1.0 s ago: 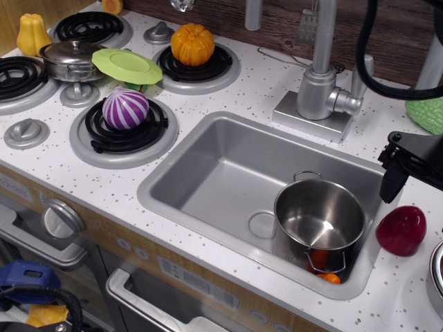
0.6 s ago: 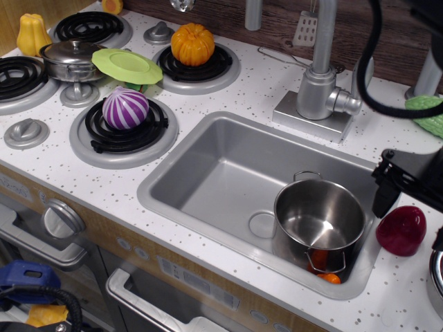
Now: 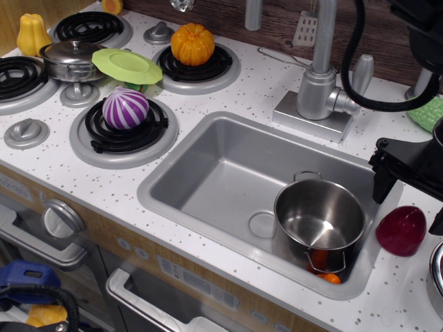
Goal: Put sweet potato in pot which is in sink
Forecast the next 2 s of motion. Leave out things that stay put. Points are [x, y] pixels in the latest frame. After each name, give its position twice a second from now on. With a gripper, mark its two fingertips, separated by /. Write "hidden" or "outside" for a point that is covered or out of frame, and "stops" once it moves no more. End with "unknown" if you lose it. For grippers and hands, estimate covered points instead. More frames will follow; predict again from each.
dark red sweet potato: [401, 231] [396, 228] [381, 224] [358, 222] [299, 229]
black robot gripper: [378, 203]/[432, 233] [367, 210]/[420, 242] [357, 213]/[403, 242] [341, 209]/[382, 236] [306, 176]/[347, 210]

